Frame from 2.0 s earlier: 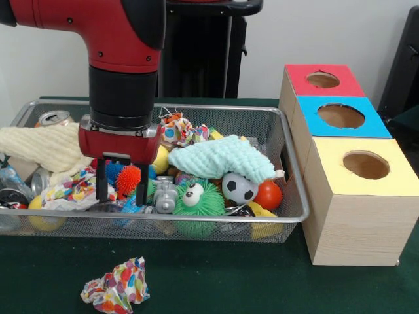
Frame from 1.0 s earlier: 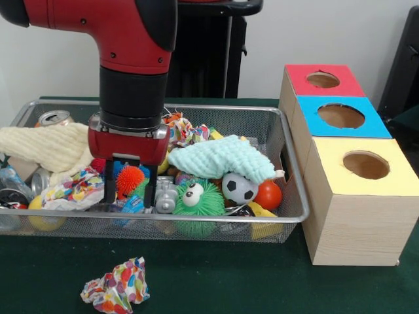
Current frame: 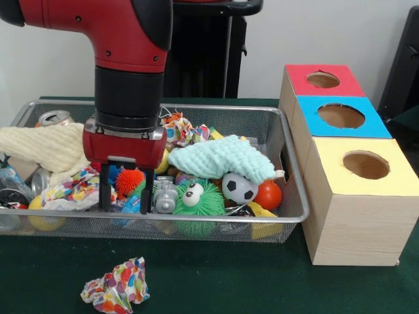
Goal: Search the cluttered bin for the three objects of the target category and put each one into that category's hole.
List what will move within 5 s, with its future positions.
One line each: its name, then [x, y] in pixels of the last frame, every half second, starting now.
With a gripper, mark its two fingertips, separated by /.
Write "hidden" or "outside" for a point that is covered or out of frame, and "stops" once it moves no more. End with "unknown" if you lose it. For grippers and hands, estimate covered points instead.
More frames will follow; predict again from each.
gripper: [136, 212]/[106, 209] [130, 214]/[100, 211] [121, 211]/[91, 208] [121, 211]/[91, 207] [141, 199]/[113, 197] [159, 187]/[132, 185] [161, 183]/[133, 180] [160, 174]/[133, 171] [159, 167]/[132, 164] [159, 168]/[132, 165] [159, 176]/[132, 173]

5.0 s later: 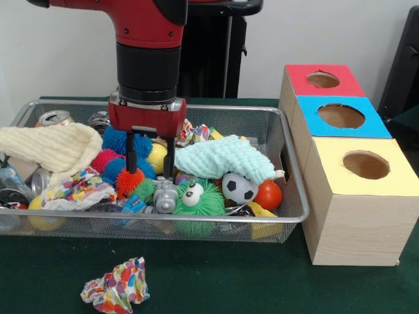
gripper: [159, 176]/[132, 173] [161, 182]/[134, 179] [161, 184]/[135, 181] [149, 184]/[123, 181] [139, 183]/[113, 180] [151, 184]/[125, 181] [155, 185]/[129, 182] [151, 185]/[125, 182] [148, 185]/[123, 182] [148, 187]/[122, 185] [143, 196]/[118, 193]

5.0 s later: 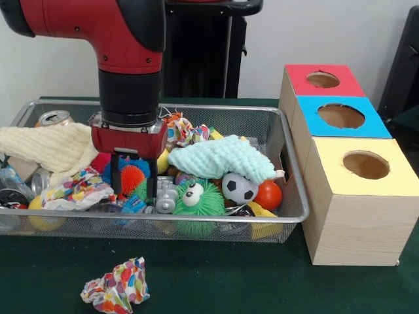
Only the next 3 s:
gripper: [143, 196]/[118, 193] [149, 201]/[123, 198] [162, 202]/[136, 199] [153, 201]/[127, 198] [142, 200]/[116, 197] stops

